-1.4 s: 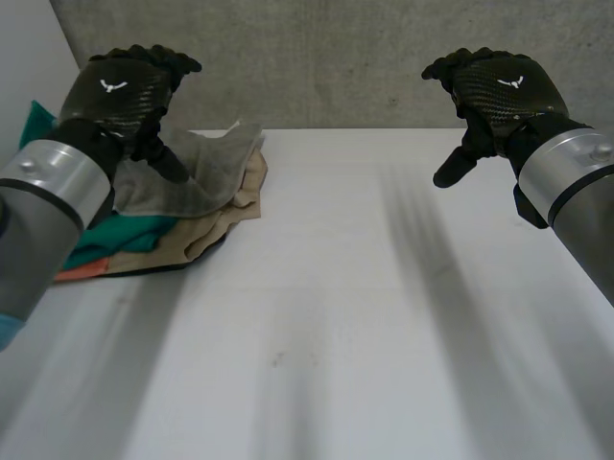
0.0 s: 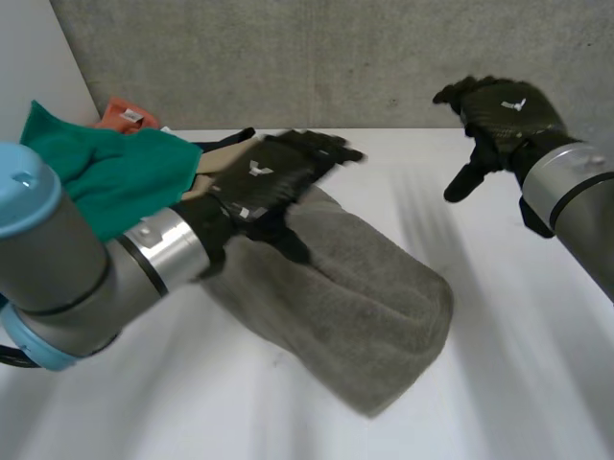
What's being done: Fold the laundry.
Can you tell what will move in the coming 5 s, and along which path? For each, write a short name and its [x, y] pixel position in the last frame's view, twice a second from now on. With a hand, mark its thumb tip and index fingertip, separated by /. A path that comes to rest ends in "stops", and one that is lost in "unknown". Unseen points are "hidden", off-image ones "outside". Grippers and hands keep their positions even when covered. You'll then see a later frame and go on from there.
gray towel: [326, 292] [324, 286] [322, 280] [307, 252] [283, 236] [267, 230] [257, 222] [374, 265] [353, 276] [358, 274] [364, 272]
left robot hand: [306, 260]/[363, 157] [304, 280]/[343, 209] [302, 300]/[323, 261] [275, 220]/[286, 193] [229, 168]/[238, 143] [206, 154]/[211, 131] [203, 149]/[207, 125] [244, 279]/[250, 261] [246, 264]/[266, 211] [262, 267]/[279, 227] [279, 271]/[293, 244]
right robot hand: [448, 198]/[435, 101] [439, 238]/[423, 175] [430, 278]/[411, 249] [451, 217]/[438, 202] [432, 250]/[417, 202] [383, 298]/[365, 237] [377, 257]/[373, 236] [507, 179]/[495, 165] [433, 241]/[422, 228] [441, 253]/[429, 239] [450, 265]/[436, 250]

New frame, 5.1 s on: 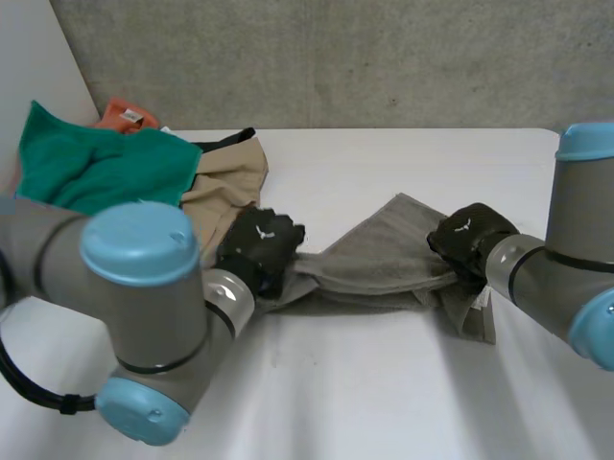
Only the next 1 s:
left robot hand: [282, 272]/[296, 247] [276, 265]/[287, 244] [268, 267]/[278, 247]
right robot hand: [452, 267]/[437, 252] [450, 289]/[437, 239] [447, 280]/[441, 241]

